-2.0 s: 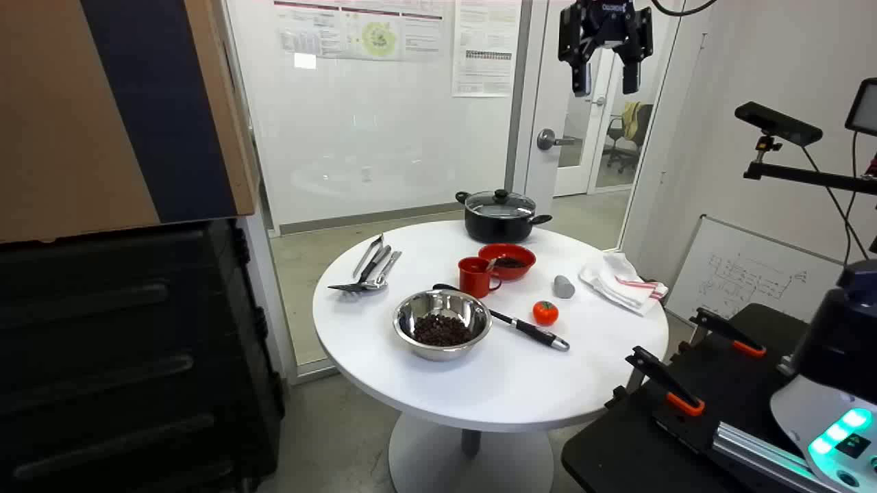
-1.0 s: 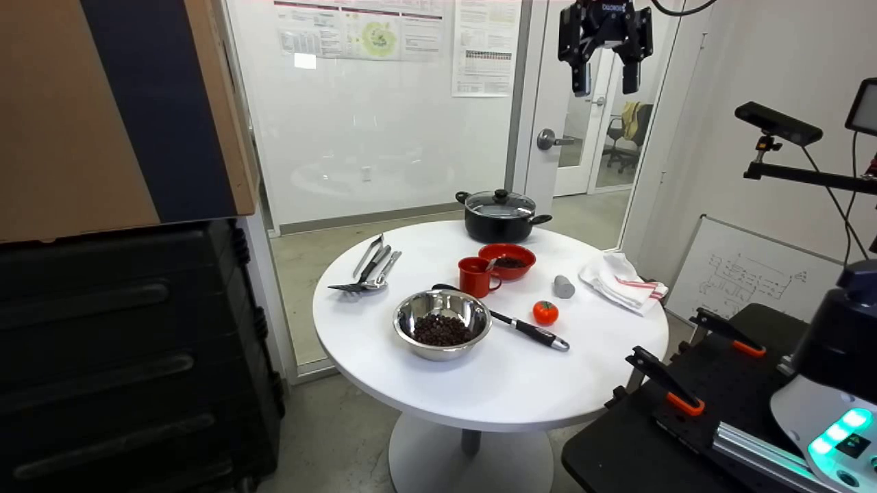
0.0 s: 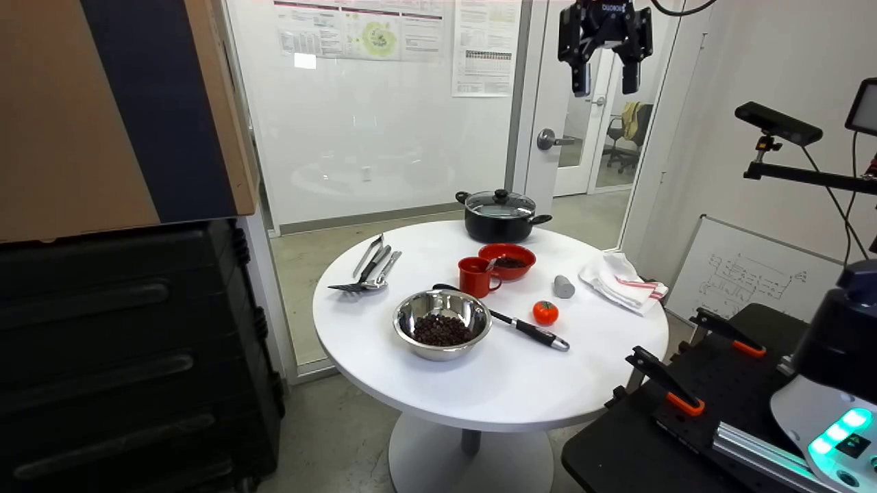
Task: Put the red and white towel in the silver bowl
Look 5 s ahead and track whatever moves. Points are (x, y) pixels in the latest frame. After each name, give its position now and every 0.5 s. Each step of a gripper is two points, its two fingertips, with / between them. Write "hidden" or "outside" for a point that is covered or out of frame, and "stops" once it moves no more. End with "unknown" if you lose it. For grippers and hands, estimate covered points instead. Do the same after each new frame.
gripper: (629, 94)/(584, 98) (600, 99)/(554, 102) (582, 116)/(534, 118) (605, 144)/(557, 149) (618, 172)/(573, 177) (616, 175)/(571, 179) (617, 198)/(574, 195) (641, 225)/(601, 223) (636, 231)/(597, 230) (631, 233)/(593, 231) (637, 247)/(600, 246)

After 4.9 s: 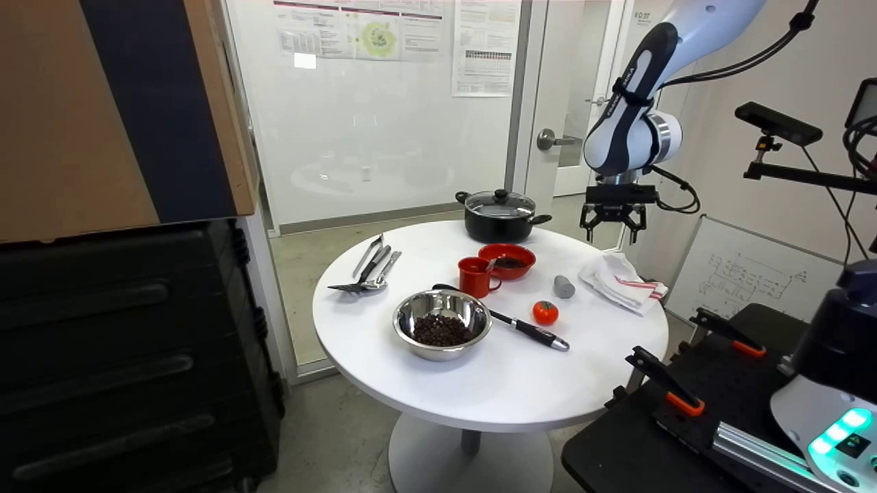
red and white towel: (621, 283) (621, 283) (621, 283) (621, 283) (621, 283) (622, 284) (622, 285) (621, 284) (611, 272) (597, 233) (572, 217)
gripper: (629, 243)/(593, 242) (657, 246)/(620, 246) (658, 247)/(621, 247) (645, 257)/(609, 255) (630, 275)/(595, 272) (634, 286)/(599, 282) (627, 289)/(610, 286) (624, 286)/(618, 285) (615, 270)/(609, 269) (603, 219)/(598, 218) (580, 196)/(574, 194)

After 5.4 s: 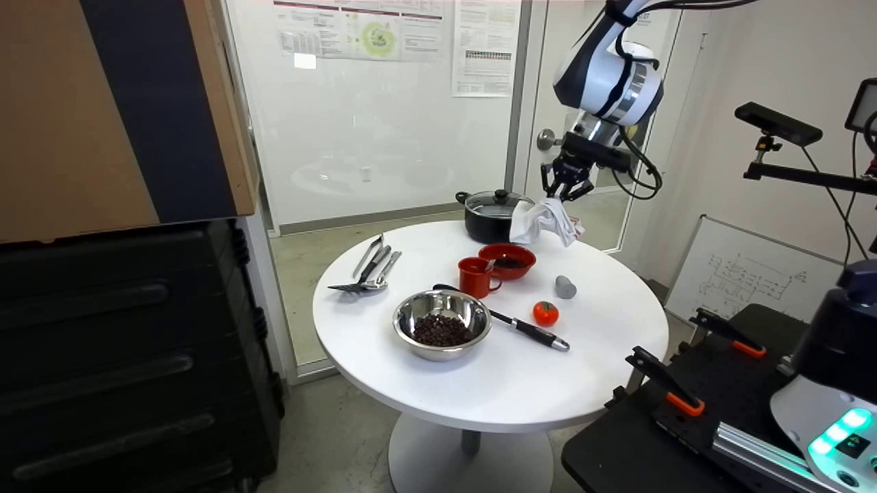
red and white towel: (544, 222) (537, 236) (530, 250) (525, 259) (500, 268) (465, 280) (445, 290) (438, 302) (436, 312) stops
gripper: (551, 213)/(545, 210) (535, 240)/(529, 238) (531, 244)/(525, 242) (532, 246)/(526, 244) (514, 256)/(508, 254) (472, 264)/(465, 262) (452, 275)/(446, 274) (445, 292)/(439, 290) (442, 298)/(436, 296) (455, 296)/(431, 291) (465, 288)/(430, 280)

